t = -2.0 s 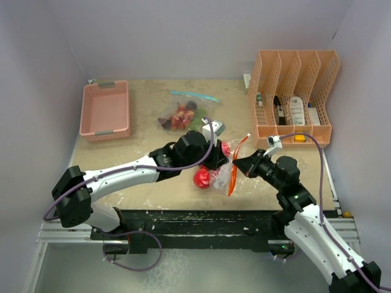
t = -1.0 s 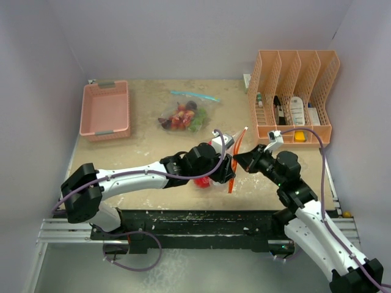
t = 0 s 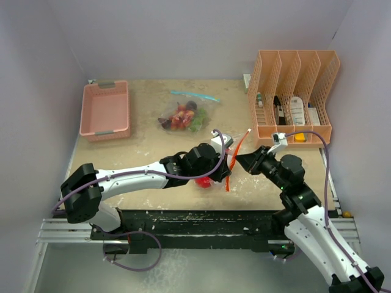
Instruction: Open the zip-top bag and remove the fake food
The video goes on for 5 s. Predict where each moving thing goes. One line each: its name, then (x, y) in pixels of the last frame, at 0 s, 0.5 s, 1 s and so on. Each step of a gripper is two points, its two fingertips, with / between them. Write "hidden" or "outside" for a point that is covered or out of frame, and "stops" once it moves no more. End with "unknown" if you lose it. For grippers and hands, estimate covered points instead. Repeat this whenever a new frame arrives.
robot's left gripper: (231, 172)/(231, 172) (230, 171)/(230, 171) (229, 169)/(229, 169) (230, 168)/(230, 168) (230, 165)/(230, 165) (231, 166)/(231, 166) (232, 168)/(232, 168) (225, 163)/(236, 170) (222, 157)/(234, 163) (229, 153)/(241, 159) (231, 153)/(235, 154)
robot's right gripper: (236, 156)/(237, 156) (235, 157)/(237, 157) (235, 156)/(238, 156) (233, 155)/(236, 155) (232, 156)/(235, 156) (230, 156)/(235, 156) (228, 156)/(233, 156) (227, 161)/(227, 161) (232, 164)/(232, 164) (235, 166)/(235, 166) (236, 167)/(236, 167)

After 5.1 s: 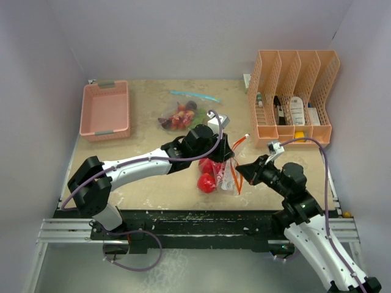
clear zip-top bag with orange zipper: (222, 167) (222, 167) (222, 166) (221, 165) (219, 163) (215, 160) (179, 159) (169, 165) (187, 170) (191, 170) (187, 172)
red fake apple: hidden hidden hidden (218, 153) hidden (208, 151) (185, 147) (170, 153) hidden hidden hidden
robot's left gripper: (231, 153)/(234, 154) (226, 153)/(233, 156) (222, 152)/(236, 158) (228, 155)/(233, 157) (235, 157)/(235, 157) (214, 141)/(214, 141) (175, 138)/(175, 138) (168, 142)/(168, 142) (194, 148)/(194, 148) (199, 149)/(199, 149) (197, 152)/(197, 152)
robot's right gripper: (236, 166)/(236, 166) (238, 165)/(238, 165) (239, 165)/(239, 165) (240, 163)/(240, 163) (241, 164)/(241, 164) (236, 161)/(236, 161) (179, 158)/(179, 158) (181, 161)/(181, 161) (218, 172)/(218, 172) (217, 154)/(221, 155) (196, 159)/(200, 159)

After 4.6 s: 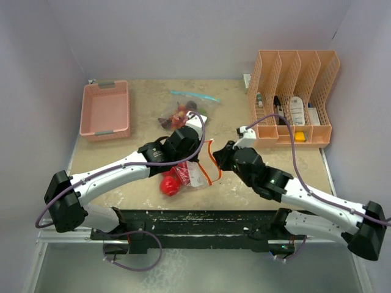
clear zip-top bag with orange zipper: (191, 170) (185, 172) (180, 174) (178, 175) (178, 175) (177, 175) (173, 177) (172, 180) (175, 181) (180, 178) (183, 178)
red fake apple: hidden hidden hidden hidden hidden hidden (177, 186) (179, 192) (184, 191) (198, 168) (207, 143)
robot's left gripper: (200, 149)/(200, 149) (196, 153)/(196, 153) (189, 154)/(189, 154) (183, 154)/(183, 154) (181, 154)/(181, 154) (180, 155)/(180, 155) (176, 156)/(176, 156) (174, 156)/(174, 156) (175, 155)/(175, 155) (183, 156)/(183, 156) (183, 158)/(183, 158)
robot's right gripper: (214, 153)/(214, 153) (192, 161)/(198, 161) (174, 169)/(186, 167) (170, 171)/(178, 169) (179, 174)/(179, 174) (185, 172)/(188, 171) (167, 181)/(179, 176) (168, 191)/(177, 184) (173, 190)/(183, 184) (191, 164)/(204, 162) (200, 133)/(214, 133)

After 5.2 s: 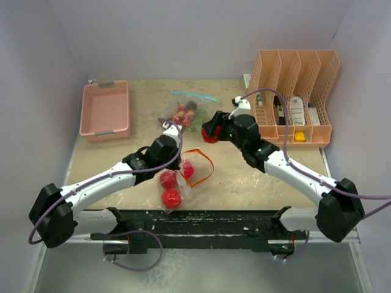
clear zip-top bag with orange zipper: (183, 178) (178, 178) (168, 178) (164, 178) (162, 177) (161, 176) (161, 176) (161, 176) (162, 174) (167, 170) (171, 167)
red fake apple: (211, 134) (188, 129) (146, 110) (132, 114) (127, 117) (123, 115) (125, 119) (135, 125) (157, 136) (180, 150) (190, 147)
robot's left gripper: (180, 159)/(180, 159) (172, 162)/(172, 162) (156, 159)/(156, 159) (151, 160)/(151, 160) (150, 160)/(150, 160) (151, 157)/(151, 157) (151, 157)/(151, 157) (151, 158)/(151, 158) (151, 156)/(152, 156) (172, 143)/(174, 143) (193, 143)/(195, 143)
robot's right gripper: (203, 125)/(217, 126) (192, 122)/(206, 121) (136, 97)/(148, 93) (123, 115)/(131, 110) (121, 118)/(128, 112) (114, 110)/(120, 101) (114, 119)/(121, 109) (117, 121)/(126, 111) (130, 118)/(140, 108) (185, 106)/(199, 98) (198, 147)/(211, 141)

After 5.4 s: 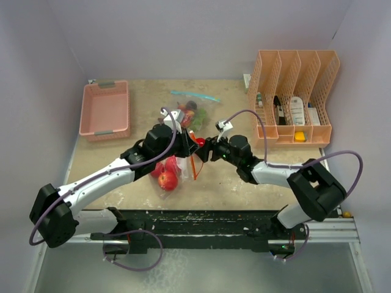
clear zip-top bag with orange zipper: (175, 165) (190, 163) (207, 160) (239, 162) (258, 168) (268, 173) (262, 170) (249, 166) (240, 164) (237, 164) (233, 165)
red fake apple: (199, 145) (202, 144) (204, 143) (222, 138) (228, 138) (231, 138) (208, 130) (152, 109) (118, 102) (112, 113) (100, 112)
robot's left gripper: (197, 145)/(199, 145) (189, 141)/(192, 141) (186, 129)/(201, 130) (200, 129)/(219, 132) (210, 130)/(228, 133) (223, 138)/(240, 142) (225, 138)/(239, 141) (171, 96)/(188, 96) (101, 120)/(114, 109) (103, 129)/(117, 115) (118, 116)/(134, 104)
robot's right gripper: (194, 150)/(204, 145) (194, 158)/(195, 157) (215, 153)/(215, 153) (254, 156)/(254, 156) (274, 156)/(274, 156) (279, 158)/(279, 158) (279, 158)/(279, 158) (257, 153)/(257, 153) (235, 147)/(235, 147) (230, 149)/(230, 149) (228, 152)/(228, 152)

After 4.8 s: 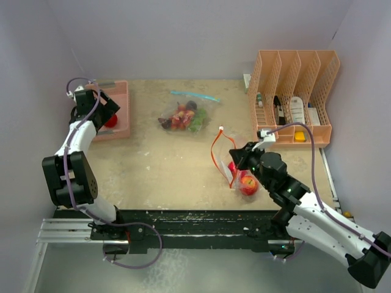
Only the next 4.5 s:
clear zip-top bag with orange zipper: (235, 165) (232, 165) (232, 166) (236, 168) (243, 174) stops
red fake apple: (109, 120) (96, 109) stops
robot's left gripper: (104, 121)/(118, 107) (170, 133)/(183, 130) (215, 157)/(216, 157) (229, 159)/(229, 159) (230, 173)/(243, 175) (236, 175)/(250, 178) (241, 176)/(253, 179) (234, 174)/(245, 177) (239, 174)/(253, 178) (235, 177)/(245, 180)
robot's right gripper: (230, 150)/(230, 150) (225, 153)/(225, 153) (225, 152)/(225, 152) (227, 153)/(227, 153) (228, 154)/(228, 154) (228, 156)/(228, 156) (230, 158)/(230, 158) stops

